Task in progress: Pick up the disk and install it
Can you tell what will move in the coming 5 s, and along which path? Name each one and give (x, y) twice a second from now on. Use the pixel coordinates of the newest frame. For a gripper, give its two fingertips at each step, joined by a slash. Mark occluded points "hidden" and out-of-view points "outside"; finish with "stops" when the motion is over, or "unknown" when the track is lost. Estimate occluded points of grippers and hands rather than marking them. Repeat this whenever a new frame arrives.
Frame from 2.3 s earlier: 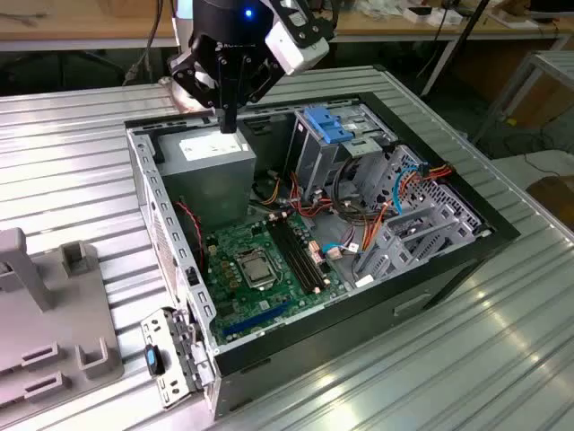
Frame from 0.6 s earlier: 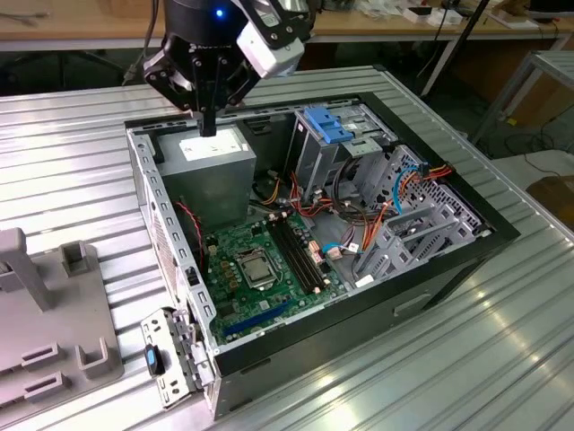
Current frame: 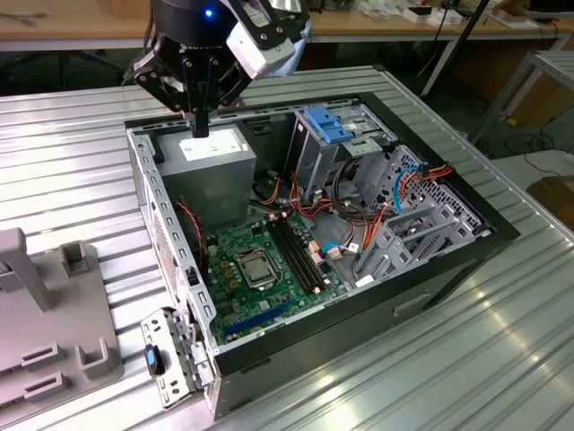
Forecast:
gripper: (201, 134)/(200, 134) (194, 135)/(193, 136) (187, 137)/(186, 137) (180, 138)/(179, 138) (169, 140)/(169, 140) (161, 141)/(160, 141) (154, 142)/(153, 142) (147, 144)/(147, 144) (140, 145)/(140, 145) (134, 146)/(133, 146) (126, 147)/(126, 147)

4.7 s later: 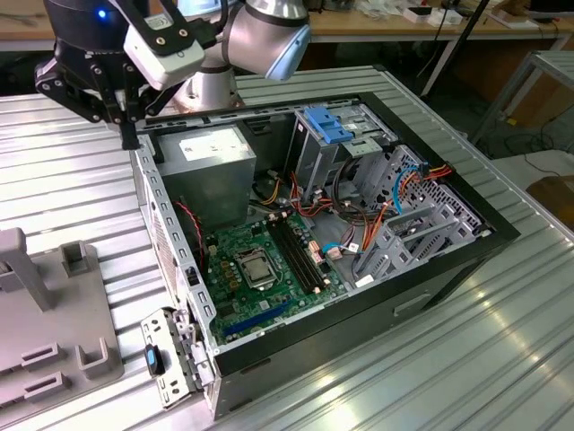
gripper: (131, 146)/(130, 147) (122, 148)/(122, 148) (115, 149)/(114, 150) (106, 151)/(105, 151) (98, 153)/(97, 153) (89, 154)/(88, 154) (80, 156)/(79, 156) (70, 158)/(69, 158) (54, 160)/(54, 161) (41, 163)/(40, 163) (28, 165)/(27, 165)

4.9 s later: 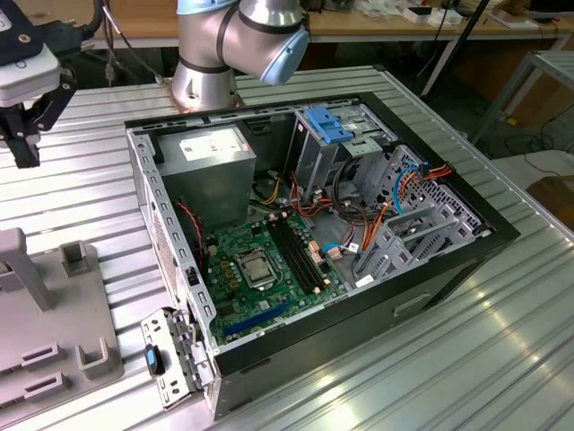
gripper: (31, 165)/(30, 165) (18, 167)/(17, 167) (5, 169)/(4, 169) outside outside outside outside outside outside outside outside

